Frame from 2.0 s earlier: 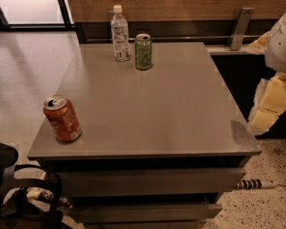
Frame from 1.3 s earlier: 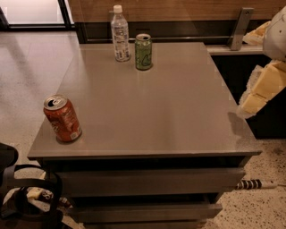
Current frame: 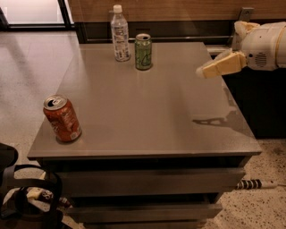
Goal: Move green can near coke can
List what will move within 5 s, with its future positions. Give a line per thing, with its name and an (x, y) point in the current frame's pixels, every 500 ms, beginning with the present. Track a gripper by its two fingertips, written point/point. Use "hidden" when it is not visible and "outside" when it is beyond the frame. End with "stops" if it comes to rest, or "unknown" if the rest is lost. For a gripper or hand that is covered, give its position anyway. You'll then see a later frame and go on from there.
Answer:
robot gripper with yellow fingers: (198, 73)/(236, 24) (195, 64)/(233, 19) (188, 52)/(224, 14) (171, 49)/(206, 19) (149, 51)/(185, 28) (142, 53)/(177, 32) (135, 54)/(169, 34) (132, 54)/(165, 33) (130, 54)/(161, 32) (132, 49)/(149, 36) (133, 47)/(146, 38)

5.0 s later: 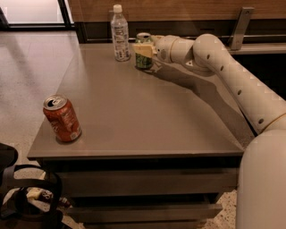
green soda can: (144, 51) (143, 51) (142, 51) (142, 50) (145, 46) (138, 53) (127, 64) (110, 75) (99, 87) (102, 97) (112, 104)
robot gripper with yellow fingers: (133, 47)/(146, 38) (133, 47)/(145, 38) (132, 47)/(144, 38) (131, 45)/(144, 36) (133, 42)/(147, 31) (125, 50)/(140, 37) (114, 61)/(128, 47) (95, 74)/(111, 57) (82, 88)/(98, 68) (84, 98)/(101, 77) (95, 103)/(113, 85)

